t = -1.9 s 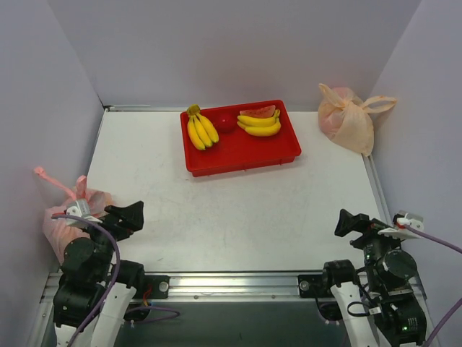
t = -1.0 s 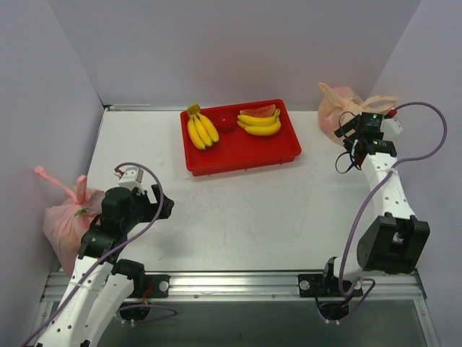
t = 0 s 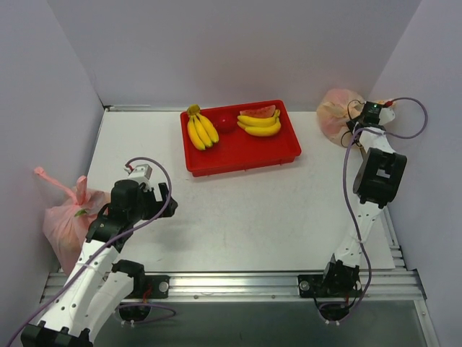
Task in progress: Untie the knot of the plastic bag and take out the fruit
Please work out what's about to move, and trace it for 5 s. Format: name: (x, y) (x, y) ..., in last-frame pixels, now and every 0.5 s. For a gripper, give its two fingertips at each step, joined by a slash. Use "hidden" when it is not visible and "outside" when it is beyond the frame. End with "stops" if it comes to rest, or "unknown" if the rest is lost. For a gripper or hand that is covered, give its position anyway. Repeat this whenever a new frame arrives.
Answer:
peach-colored plastic bag: (344, 119) (339, 137) (318, 175) (275, 206) (228, 213) (223, 211) (225, 212) (227, 214) (229, 208) stops
robot's left gripper: (154, 205)/(176, 203) (153, 201)/(175, 200) (157, 198)/(178, 199) (167, 200)/(186, 203) (175, 202)/(193, 204) (194, 206)/(214, 208) (199, 210)/(219, 210) (211, 212)/(214, 212) (197, 204)/(197, 204) (179, 206)/(179, 206) (186, 207)/(186, 207)
robot's right gripper: (350, 126)/(352, 130) (344, 151)/(345, 153) (331, 190)/(332, 191) (278, 223)/(280, 223) (241, 213)/(243, 212) (237, 208)/(252, 202) (234, 213)/(242, 209) (235, 216)/(237, 215) (260, 201)/(261, 201) (268, 204)/(286, 202) (231, 212)/(247, 197)

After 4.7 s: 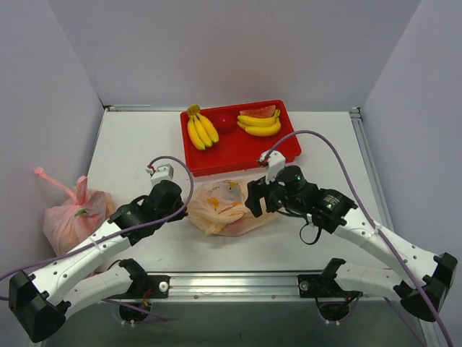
peach-colored plastic bag: (229, 207) (229, 207) (231, 205) (236, 203) (237, 200) (238, 200) (234, 200) (232, 201) (232, 202) (231, 203) (227, 207)
robot's left gripper: (185, 207)/(185, 207) (185, 207)/(185, 207) (181, 206)/(181, 206) (177, 189)/(195, 187) (209, 185)/(234, 191) (196, 199)/(221, 204) (158, 196)/(176, 192) (182, 195)/(182, 195) (186, 195)/(186, 195) (180, 199)/(180, 199) (174, 206)/(181, 205)
robot's right gripper: (247, 202)/(265, 192) (236, 215)/(249, 203) (282, 189)/(284, 189) (275, 183)/(277, 183) (272, 175)/(274, 175) (270, 176)/(272, 176) (282, 187)/(284, 188) (270, 187)/(294, 183) (235, 198)/(254, 175) (230, 210)/(243, 189) (243, 183)/(244, 182)

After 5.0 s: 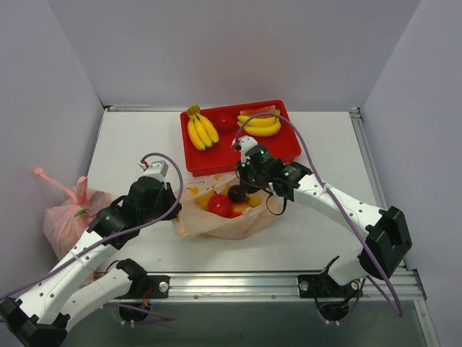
peach-colored plastic bag: (227, 207) (227, 205) (227, 205) (232, 207) (235, 202) (234, 201) (232, 205) (228, 213) (227, 213) (226, 217) (225, 219)
red apple with yellow patch: (232, 220) (232, 220) (232, 220) hidden hidden hidden hidden hidden hidden hidden (218, 233)
glossy red apple: (219, 205) (219, 205) (220, 205) (223, 200) (220, 197) (220, 198) (221, 204) (223, 218) (220, 212) hidden (217, 210)
red-orange mango: (240, 208) (240, 208) (240, 208) (239, 205) hidden hidden hidden (244, 218) hidden hidden (237, 226)
robot's left gripper: (177, 206)/(180, 205) (167, 191)/(192, 186) (178, 212)/(204, 207) (168, 212)/(189, 206) (182, 203)/(182, 203) (186, 203)/(186, 203) (186, 208)/(186, 208) (176, 224)/(176, 224) (182, 218)/(182, 218) stops
robot's right gripper: (242, 184)/(244, 183) (249, 176)/(251, 175) (244, 179)/(246, 179) (262, 186)/(264, 186) (263, 177)/(274, 177) (241, 171)/(262, 163) (260, 229)/(271, 222) (265, 229)/(281, 222) (234, 213)/(247, 201) (212, 256)/(213, 252) (214, 240)/(221, 227)

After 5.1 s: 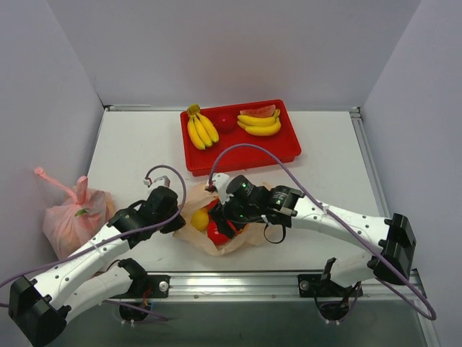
peach-colored plastic bag: (225, 218) (227, 220) (227, 218) (227, 217) (230, 216) (232, 215) (233, 212) (233, 208) stops
red apple with yellow patch: (218, 233) (219, 234) (215, 236) (218, 224) (231, 185) (252, 143) (236, 144) (224, 149) stops
glossy red apple: (217, 210) (219, 213) hidden hidden (218, 211) (218, 211) (219, 210) (219, 208) (220, 211) (219, 207) (218, 199)
robot's left gripper: (184, 222)/(184, 222) (187, 223)/(187, 223) (187, 222)/(187, 222) (186, 219)/(186, 219) (189, 216)/(189, 216) (197, 226)/(197, 226) (195, 217)/(195, 217) (192, 209)/(192, 209) (190, 212)/(190, 212) stops
robot's right gripper: (219, 230)/(230, 216) (211, 228)/(231, 214) (202, 241)/(221, 226) (207, 228)/(223, 214) (218, 177)/(236, 165) (245, 142)/(263, 143) (228, 131)/(251, 131) (209, 196)/(226, 181) (213, 217)/(233, 205) (211, 212)/(226, 203) (213, 206)/(226, 195)

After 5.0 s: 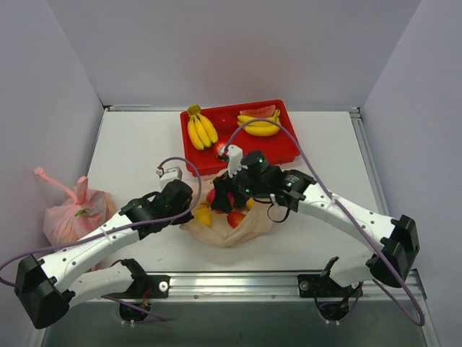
peach-colored plastic bag: (230, 208) (233, 207) (233, 208) (233, 209) (235, 210) (236, 210) (235, 209) (235, 210) (238, 211) stops
glossy red apple: (218, 198) (254, 144) (267, 140) stops
red-orange mango: (237, 220) (237, 220) (237, 220) (237, 220) (238, 220) (237, 219) (236, 219) (237, 221) (235, 224) (228, 216) (237, 165)
robot's left gripper: (189, 213)/(189, 213) (193, 217)/(193, 217) (193, 216)/(193, 216) (192, 214)/(192, 214) (193, 216)/(193, 216) (199, 219)/(199, 219) (197, 217)/(197, 217) (194, 217)/(194, 217) stops
robot's right gripper: (214, 204)/(227, 192) (252, 134)/(269, 131) (253, 136)/(277, 138) (221, 185)/(238, 172) (259, 230)/(280, 225) (239, 214)/(260, 201) (239, 211)/(259, 194) (224, 225)/(238, 206) (234, 227)/(241, 216) (232, 223)/(238, 212) (233, 170)/(242, 159)

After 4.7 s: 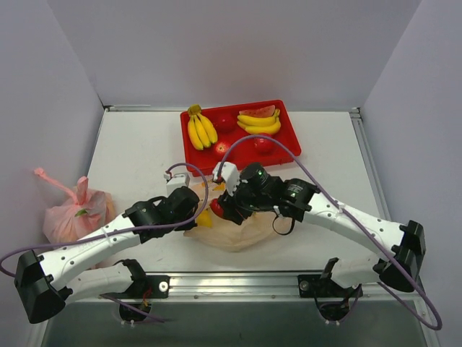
glossy red apple: (264, 142) (264, 142) (263, 143) (256, 146) (244, 147) (244, 147) (245, 147) (245, 147) (245, 147) (245, 147) hidden
red-orange mango: (223, 209) (250, 127) (282, 146) hidden (278, 145) (278, 145) (278, 145) hidden hidden (279, 146) (282, 145)
dark round plum: hidden (234, 201) (234, 201) (234, 201) hidden hidden hidden (238, 171) (251, 154) (266, 135) hidden
robot's right gripper: (225, 214)/(231, 202) (248, 136)/(260, 130) (269, 132)/(292, 132) (244, 148)/(268, 140) (228, 225)/(242, 203) (227, 216)/(238, 194) (229, 214)/(236, 198) (224, 212)/(233, 195) (252, 129)/(269, 125) (254, 140)/(277, 139) (229, 172)/(249, 156)

